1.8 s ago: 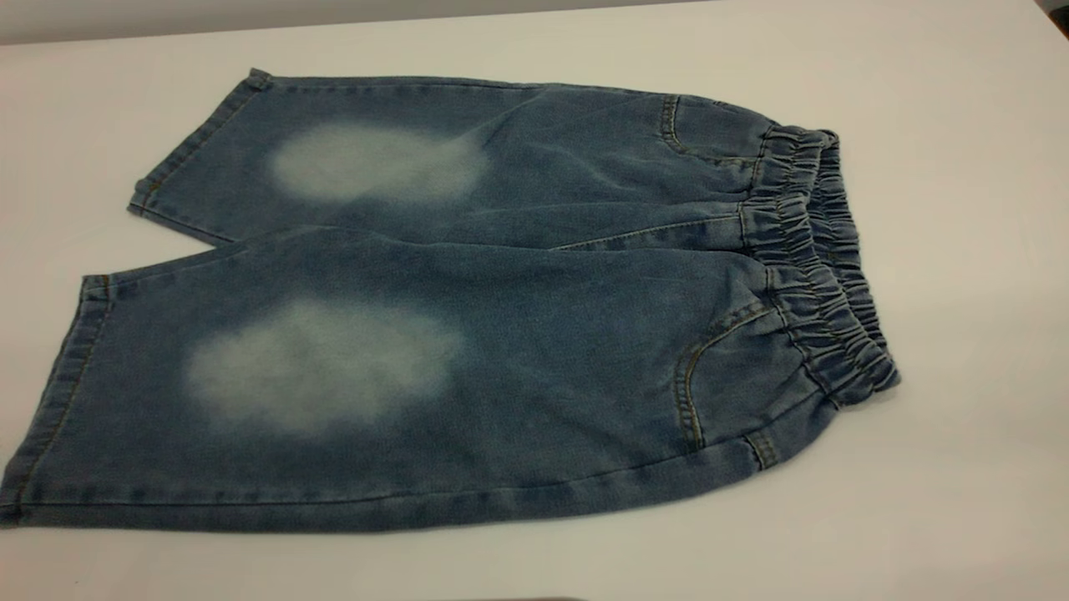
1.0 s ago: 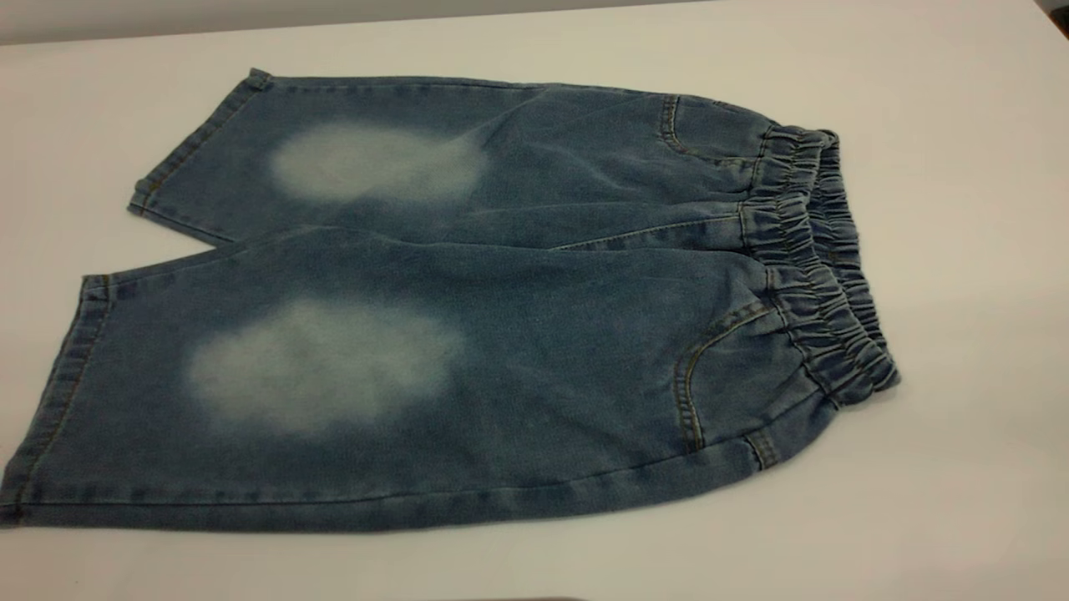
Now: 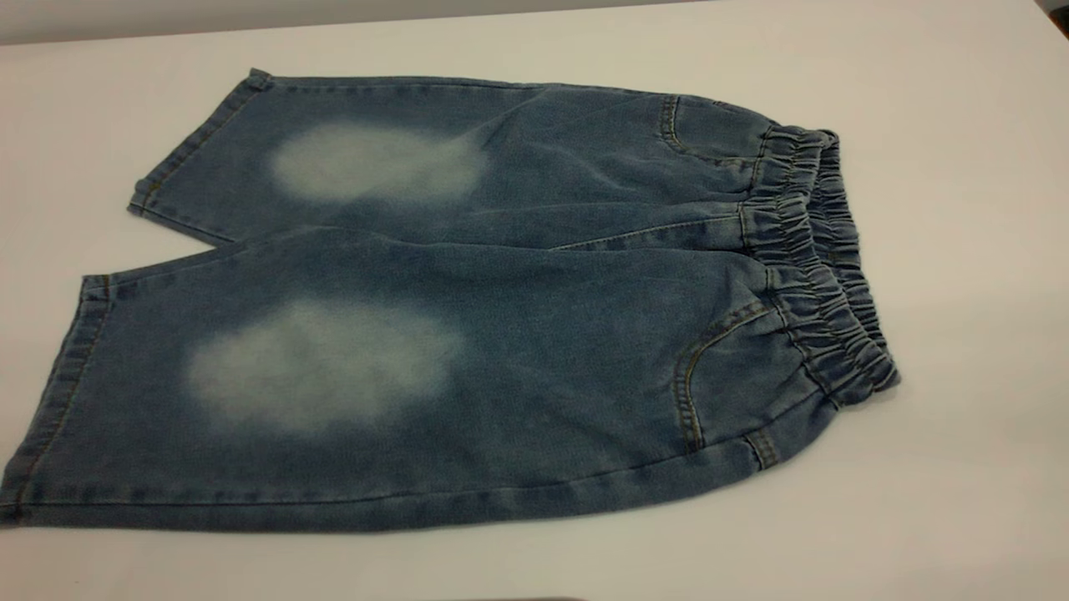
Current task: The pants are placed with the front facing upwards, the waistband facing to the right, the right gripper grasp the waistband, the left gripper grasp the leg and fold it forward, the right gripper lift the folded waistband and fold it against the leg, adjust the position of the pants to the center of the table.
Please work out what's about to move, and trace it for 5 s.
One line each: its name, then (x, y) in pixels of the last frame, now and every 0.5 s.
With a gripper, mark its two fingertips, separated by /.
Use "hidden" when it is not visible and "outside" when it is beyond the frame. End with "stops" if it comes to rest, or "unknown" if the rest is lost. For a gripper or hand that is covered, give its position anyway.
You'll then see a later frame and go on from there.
robot's left gripper: outside outside outside outside outside/(35, 135) outside/(42, 135) outside/(42, 135) outside/(42, 134) outside/(42, 134) outside/(42, 132) outside/(33, 133)
robot's right gripper: outside outside outside (988, 196)/outside (857, 295)/(926, 334) (846, 369)/(907, 407) (820, 360)/(876, 396) (797, 345)/(847, 378) (789, 333)/(834, 365) (789, 319)/(828, 348) (811, 338)/(816, 341)

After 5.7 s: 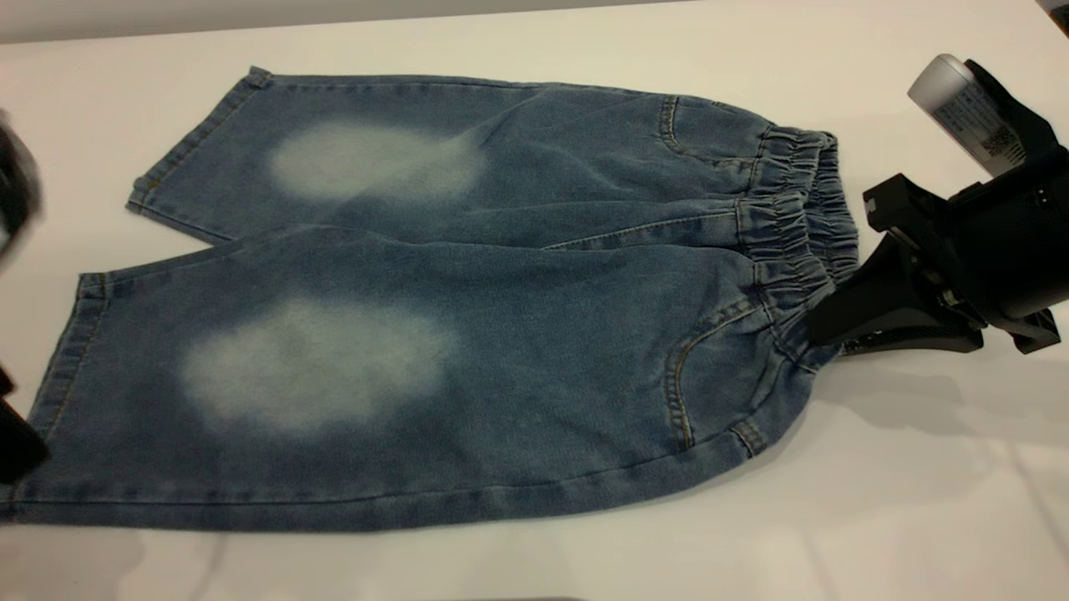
blue denim pants: (448, 305) (448, 305) (448, 305) (449, 302) (456, 309) (475, 304) (500, 268) (525, 231) (545, 224) stops
robot's left gripper: outside/(23, 416) (48, 425)/(69, 480) (63, 421)/(85, 475) (80, 446)/(87, 461) (47, 382)/(49, 384) outside outside (153, 42)/(157, 46) (258, 35)/(262, 39) (285, 68)/(291, 73) (274, 18)/(308, 40)
robot's right gripper: (809, 327)/(812, 329) (808, 324)/(812, 326) (808, 323)/(812, 326) (807, 321)/(812, 325) (799, 303)/(804, 307) (870, 332)/(875, 337) (881, 184)/(886, 191) (856, 203)/(859, 212) (824, 180)/(827, 189) (858, 199)/(860, 209) (860, 177)/(865, 200)

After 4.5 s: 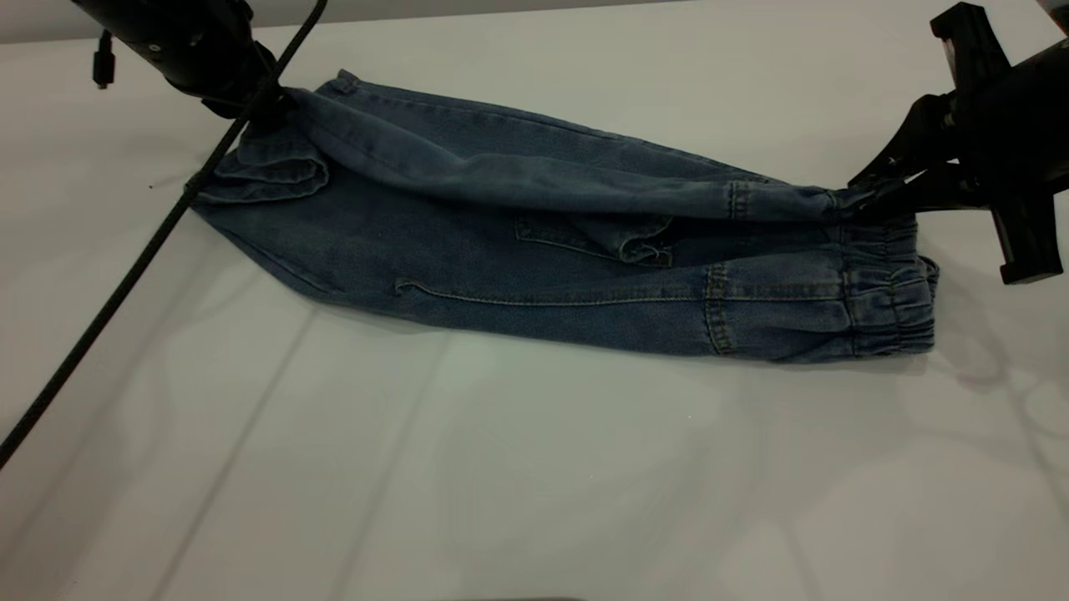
blue denim pants: (550, 229) (549, 223) (547, 217) (546, 214) (546, 214) (549, 213) (557, 211) (553, 201) (521, 180) (540, 180) (550, 177)
robot's left gripper: (285, 69)/(290, 73) (274, 19)/(307, 39) outside/(303, 3) outside outside outside outside (318, 41)/(357, 58) (522, 180)/(558, 206) (650, 215)/(687, 251) (597, 50)/(633, 91)
robot's right gripper: (857, 199)/(859, 208) (862, 182)/(866, 203) (791, 80)/(810, 142) (774, 235)/(818, 299) (800, 268)/(857, 344) (799, 236)/(838, 317) (829, 259)/(863, 337) (849, 286)/(852, 295) (808, 58)/(812, 65) outside outside

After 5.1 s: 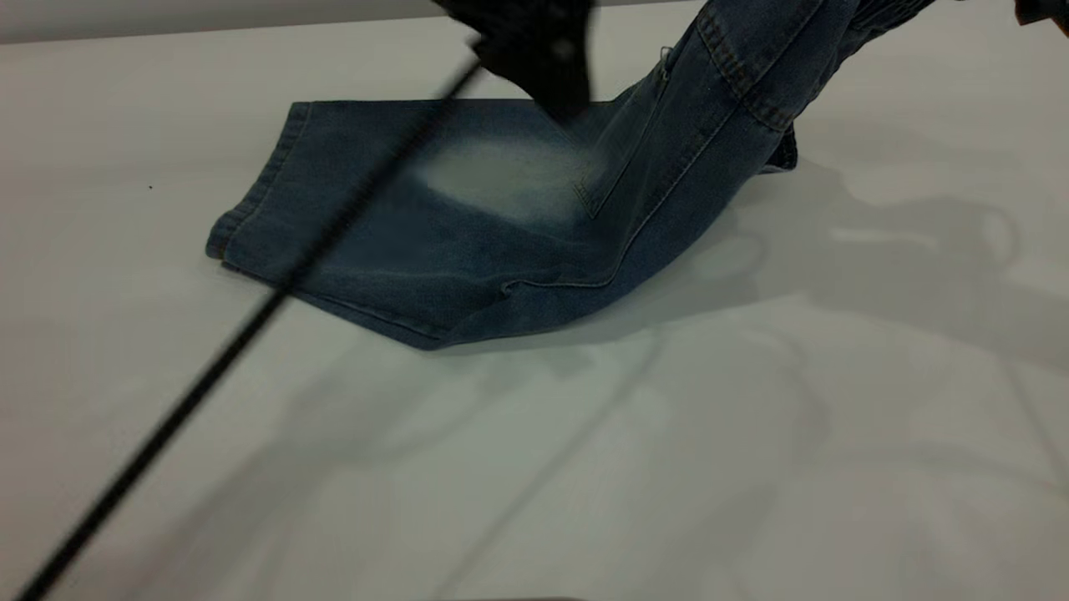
blue denim pants: (551, 177) (522, 172) (515, 170) (542, 183) (548, 191) (523, 194) (490, 212) (478, 227) (466, 224) stops
robot's left gripper: (568, 20)/(602, 61) (368, 78)/(400, 109) (451, 228)/(480, 262) (532, 243)/(562, 282) outside outside outside outside outside outside outside
robot's right gripper: outside outside outside outside outside outside (364, 67)/(370, 68) (346, 146)/(359, 148) (210, 126)/(305, 128) (202, 78)/(304, 83) (259, 110)/(339, 145)

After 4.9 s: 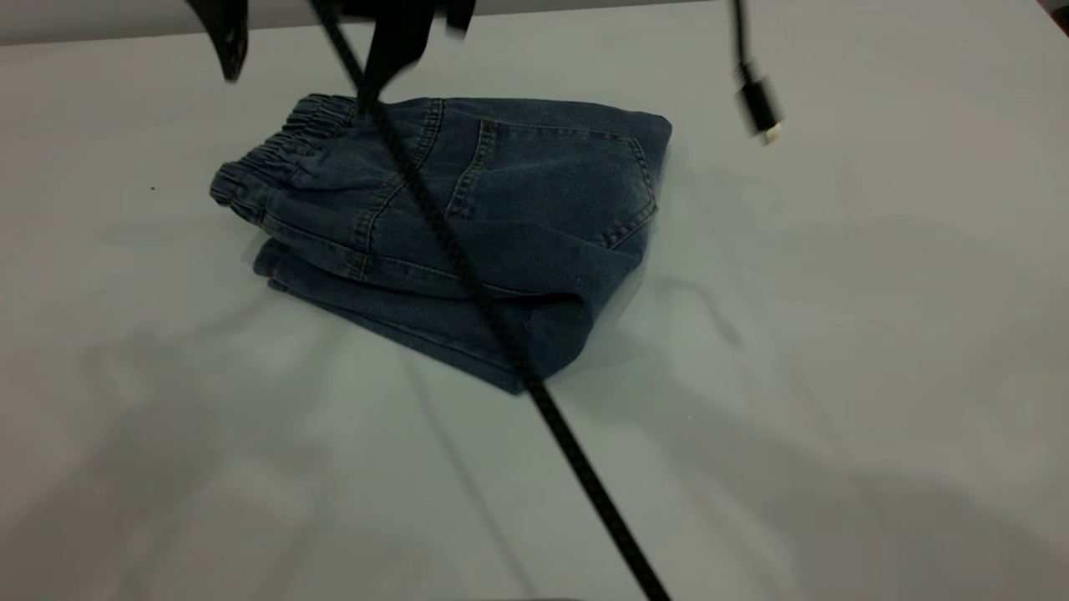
blue denim pants: (463, 224) (466, 225) (468, 230) (492, 236) (511, 240) stops
robot's right gripper: (249, 81)/(335, 111) (355, 219)/(409, 257) (396, 282)/(454, 302) (483, 308)/(546, 301) (359, 114)/(432, 103) outside outside outside outside outside outside

